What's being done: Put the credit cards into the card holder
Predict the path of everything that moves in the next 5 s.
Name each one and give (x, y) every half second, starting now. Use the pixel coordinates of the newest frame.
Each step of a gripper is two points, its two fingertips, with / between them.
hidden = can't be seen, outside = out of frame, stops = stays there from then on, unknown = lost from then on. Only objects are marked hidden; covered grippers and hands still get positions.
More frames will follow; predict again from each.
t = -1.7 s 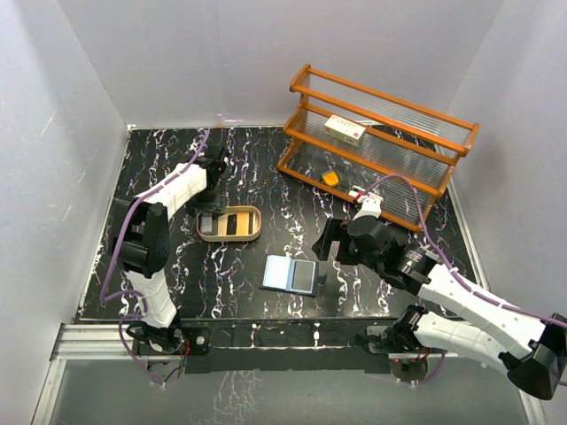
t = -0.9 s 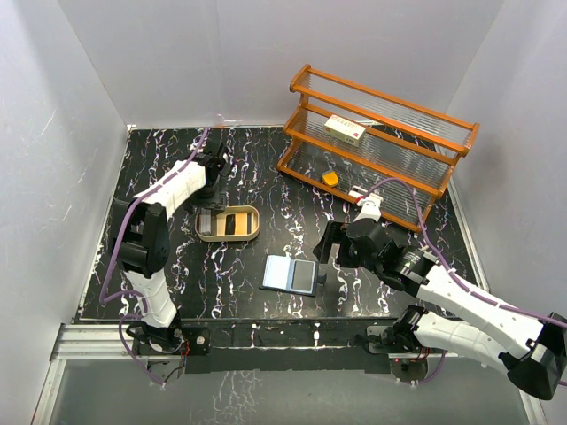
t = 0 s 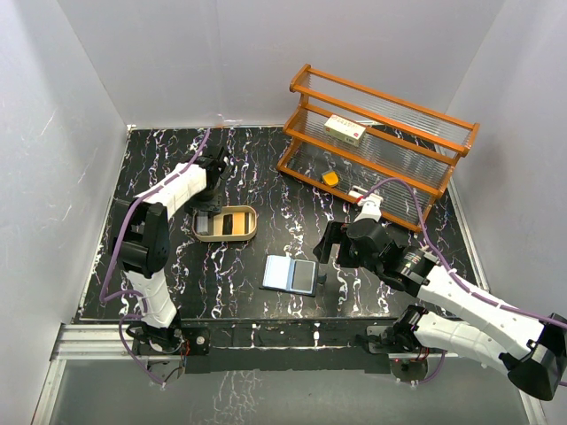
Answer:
tan oval tray: (224, 223) (223, 223) (222, 223) (222, 223) (222, 223) (229, 224) (238, 225) (245, 226) (245, 226) (240, 225) (238, 225)
black credit card: (205, 223) (203, 222) (203, 222) (203, 222) (203, 222) (209, 223) (218, 224) (224, 223) (225, 221) (220, 222) (219, 221)
robot's left gripper: (191, 215)/(207, 216) (193, 214)/(206, 215) (182, 209)/(198, 205) (190, 216)/(209, 210) (188, 219)/(207, 214) (188, 224)/(208, 220) (207, 224)/(221, 223) (215, 217)/(233, 218) (212, 213)/(231, 214) (206, 210)/(223, 213) (208, 209)/(220, 211)

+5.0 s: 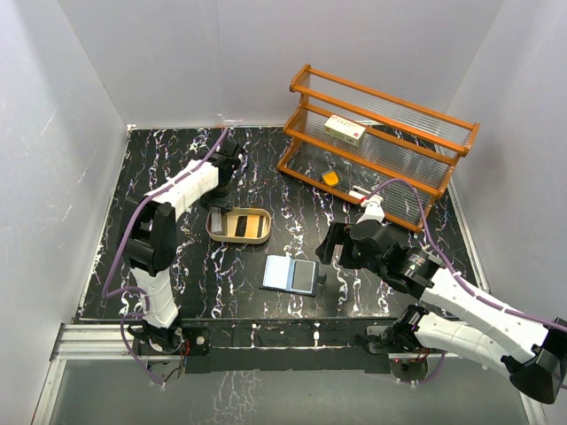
black credit card: (219, 221) (218, 221) (218, 221) (229, 224) (243, 229) (257, 235) (267, 245) (277, 254) (291, 261) (304, 265) (305, 266)
robot's left gripper: (207, 209)/(220, 211) (210, 208)/(220, 210) (219, 209)/(220, 209) (223, 205)/(224, 205) (232, 201)/(233, 201) (256, 222)/(257, 222) (269, 231)/(270, 231) (272, 233)/(272, 233) (256, 229)/(271, 227) (246, 248)/(263, 246) (260, 265)/(261, 265)
robot's right gripper: (317, 250)/(346, 253) (318, 251)/(346, 254) (318, 251)/(346, 254) (317, 252)/(346, 254) (312, 253)/(340, 256) (292, 248)/(311, 249) (283, 243)/(289, 244) (282, 244)/(283, 245) (289, 251)/(290, 251) (306, 258)/(308, 258) (308, 257)/(310, 257)

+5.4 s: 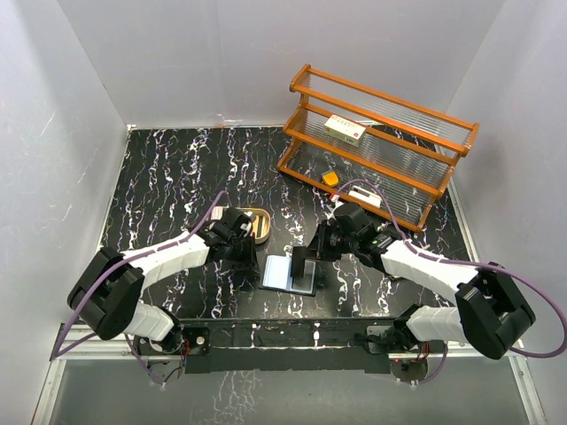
black credit card: (299, 263) (298, 266) (298, 269) (298, 272) stops
robot's left gripper: (259, 271)/(260, 271) (261, 280)/(262, 280) (263, 280)/(264, 280) (264, 280)/(265, 280) (264, 280)/(265, 280) (264, 280)/(265, 280) (264, 280)/(265, 280) (265, 281)/(266, 281) stops
robot's right gripper: (302, 254)/(304, 255) (302, 258)/(304, 258) (303, 262)/(305, 262) (302, 263)/(304, 263) (303, 267)/(305, 267) (304, 268)/(305, 269) (302, 268)/(304, 269) (297, 262)/(307, 265) (300, 264)/(316, 268) (291, 266)/(308, 270) (280, 265)/(296, 270)

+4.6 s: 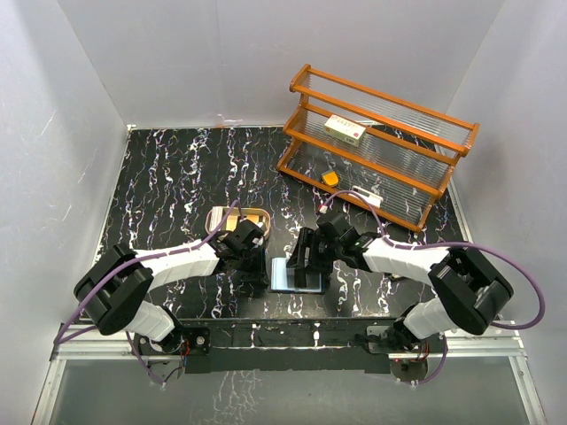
robot's left gripper: (267, 282)/(268, 282) (269, 282)/(270, 282) (269, 282)/(270, 282) (269, 282)/(270, 282) (269, 282)/(270, 282) (265, 283)/(266, 282) (262, 270)/(276, 268) (265, 272)/(281, 268) (272, 269)/(288, 265) stops

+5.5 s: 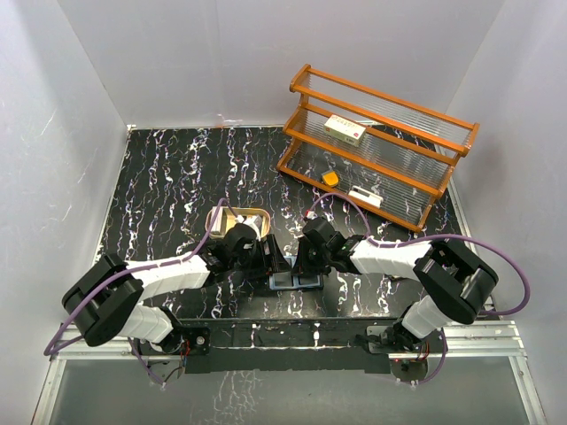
robot's left gripper: (273, 272)/(290, 268) (279, 269)/(290, 266) (285, 268)/(290, 267) (288, 269)/(293, 267) (292, 268)/(299, 266) (288, 266)/(300, 263) (249, 236)/(271, 236) (198, 225)/(226, 224) (198, 224)/(225, 225) (196, 220)/(222, 220) (196, 216)/(220, 217)
robot's right gripper: (292, 273)/(294, 273) (287, 274)/(289, 274) (290, 273)/(293, 273) (291, 271)/(296, 271) (303, 267)/(310, 267) (311, 252)/(322, 253) (306, 252)/(321, 252) (302, 251)/(317, 252) stops

